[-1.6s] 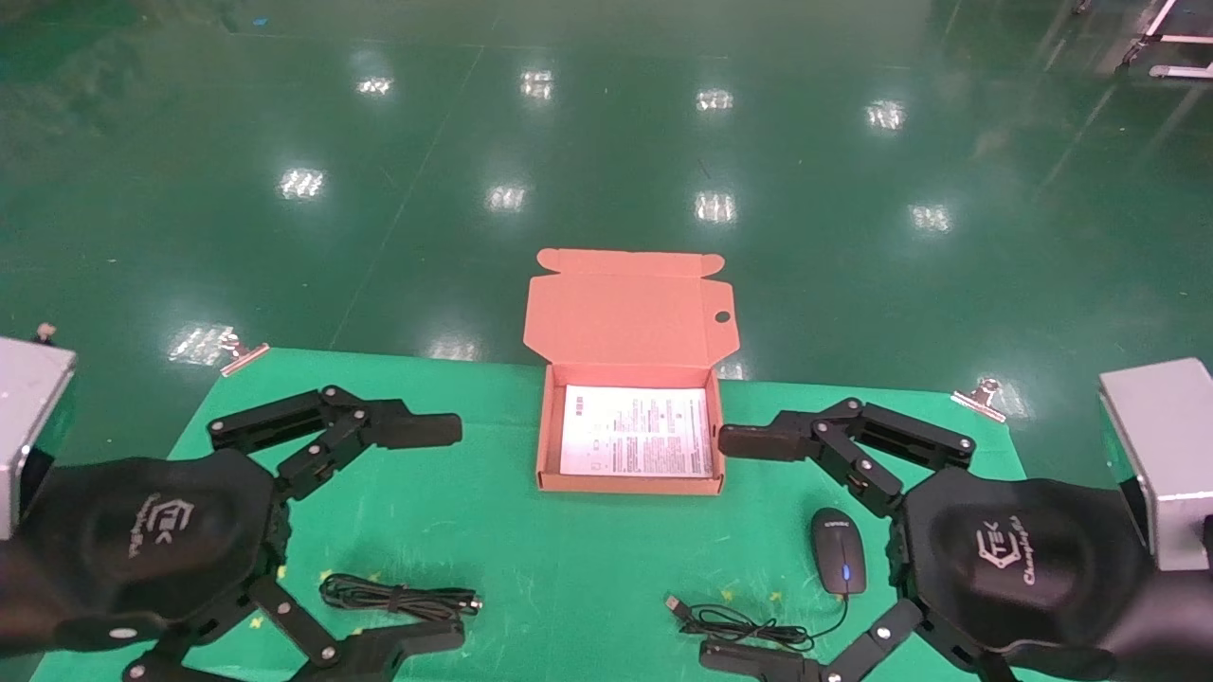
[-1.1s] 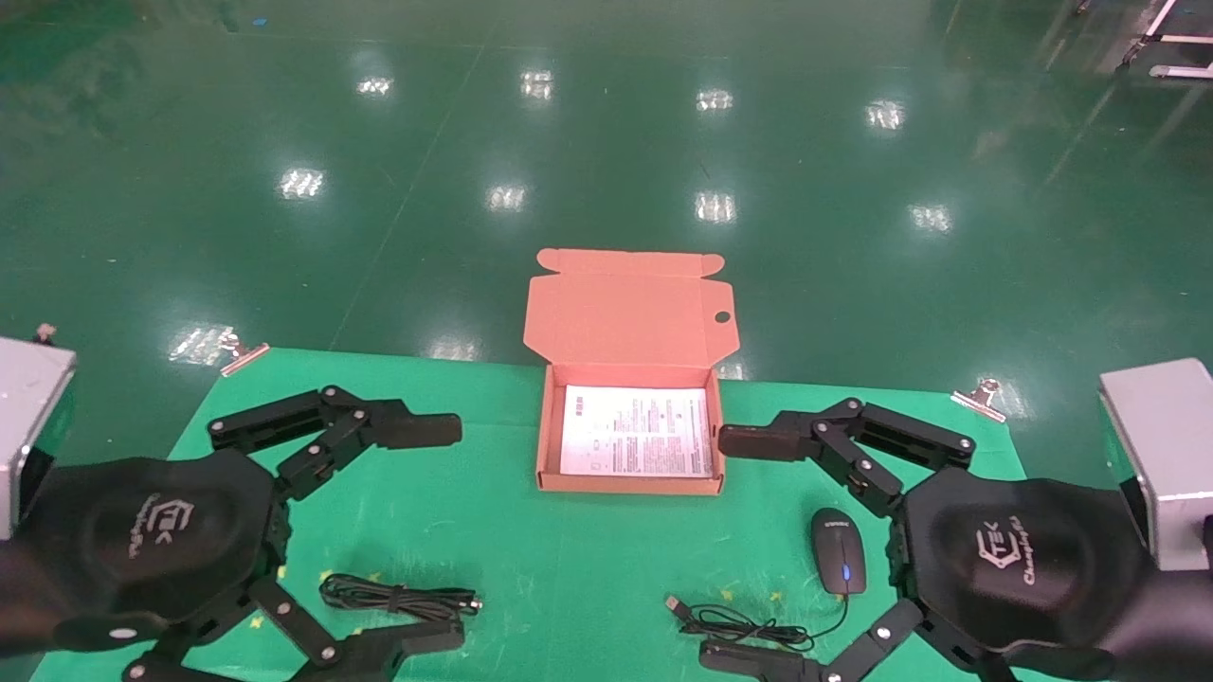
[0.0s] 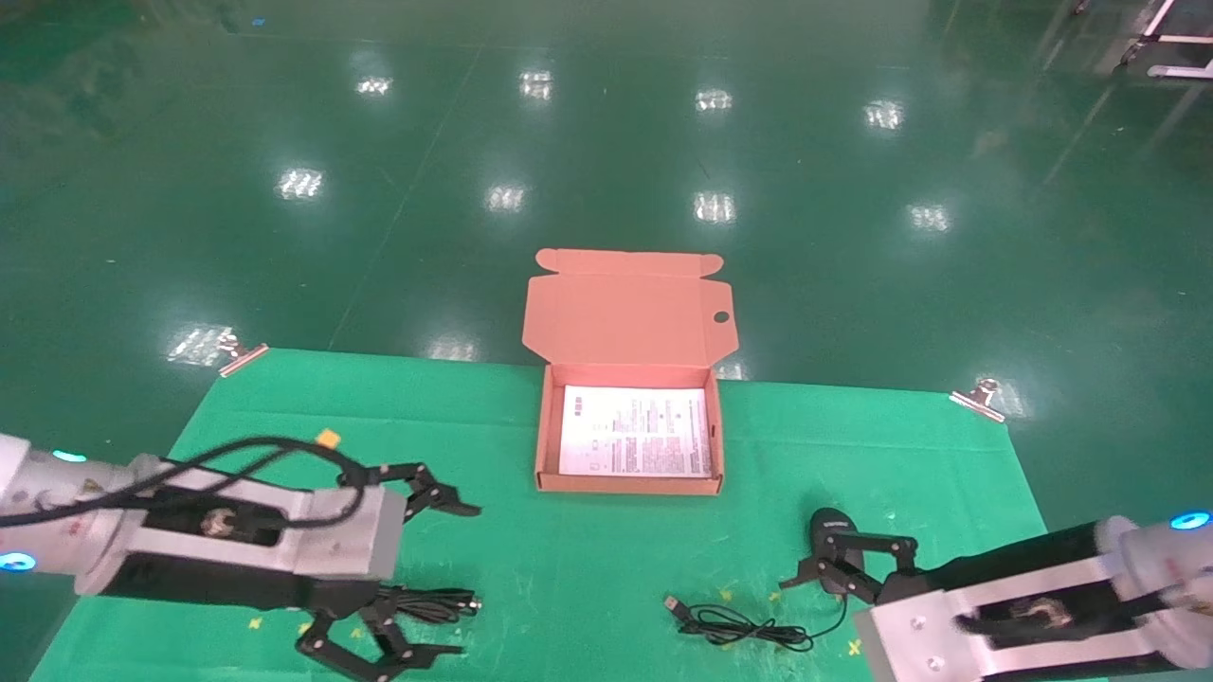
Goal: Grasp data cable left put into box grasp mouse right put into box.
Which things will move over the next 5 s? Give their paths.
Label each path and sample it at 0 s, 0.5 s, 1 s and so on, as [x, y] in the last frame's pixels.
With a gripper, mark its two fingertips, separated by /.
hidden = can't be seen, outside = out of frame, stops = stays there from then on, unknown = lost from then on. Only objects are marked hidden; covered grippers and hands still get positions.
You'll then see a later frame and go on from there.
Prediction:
bundled black data cable: [400, 599] [400, 599] [400, 599] [400, 599] [400, 599] [400, 599] [400, 598] [402, 595] [398, 536] [395, 478] [425, 350]
black wired mouse: [836, 553] [836, 553] [836, 553] [836, 553] [836, 553] [836, 553] [836, 553] [836, 553] [844, 523] [851, 493] [743, 367]
robot's left gripper: [445, 654]/[466, 546] [393, 649]/[422, 560] [375, 634]/[403, 553] [382, 642]/[400, 564] [387, 641]/[397, 566] [379, 639]/[388, 567] [382, 633]/[390, 572] [387, 620]/[391, 588] [394, 597]/[395, 585] [383, 498]/[385, 488] [395, 370]/[396, 359]
robot's right gripper: outside/[789, 609] outside/[815, 608] outside/[806, 596] [818, 676]/[791, 594] [788, 666]/[765, 588] [790, 665]/[767, 589] [786, 661]/[767, 596] [778, 647]/[767, 611] [772, 621]/[770, 612] [815, 483]/[815, 478] [778, 311]/[778, 305]

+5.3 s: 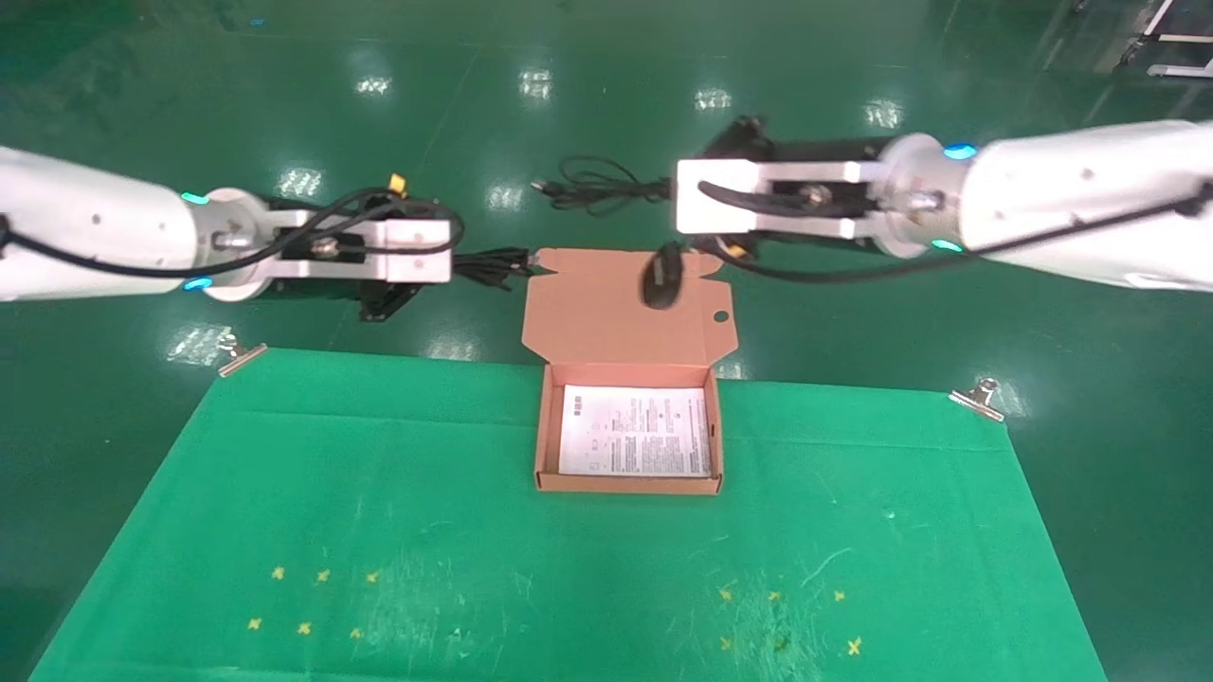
bundled black data cable: [447, 263] [466, 250] [461, 261] [441, 301] [409, 308] [383, 314] [384, 314] [392, 314] [475, 332] [557, 366] [626, 408]
black wired mouse: [661, 277] [660, 286] [635, 289] [611, 303] [607, 361] [601, 412] [594, 433] [591, 446] [596, 451] stops
robot's left gripper: [418, 309]/[418, 298] [448, 266]/[448, 255] [448, 269]/[448, 259] [417, 309]/[417, 299] [372, 321]/[373, 312] [349, 329]/[350, 320] [349, 329]/[350, 320] [358, 330]/[358, 321] [440, 342]/[441, 333] [547, 366]/[548, 357] [618, 412]/[619, 403]
robot's right gripper: [705, 239]/[706, 233] [631, 177]/[631, 171] [619, 178]/[619, 172] [595, 213]/[595, 207] [583, 284]/[584, 278] [564, 336]/[564, 331] [605, 363]/[606, 359] [636, 397]/[637, 392] [660, 388]/[664, 377] [744, 325]/[759, 288] [789, 314]/[816, 248]

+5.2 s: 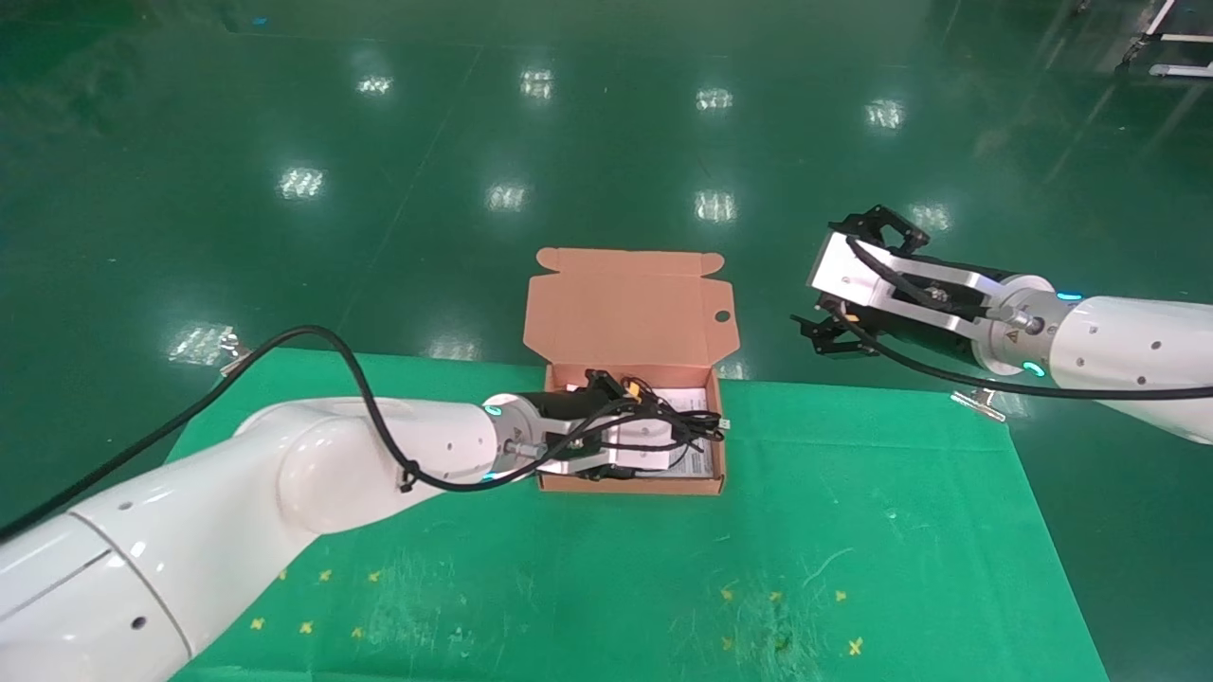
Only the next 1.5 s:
bundled black data cable: [654, 424] [652, 426] [638, 437] [633, 438]
robot's left gripper: [627, 424]/[628, 416] [629, 429]/[630, 419] [627, 430]/[629, 413] [612, 345]/[611, 302]
robot's right gripper: [796, 314]/[825, 243] [802, 313]/[832, 239] [801, 314]/[831, 240] [800, 255]/[833, 176]

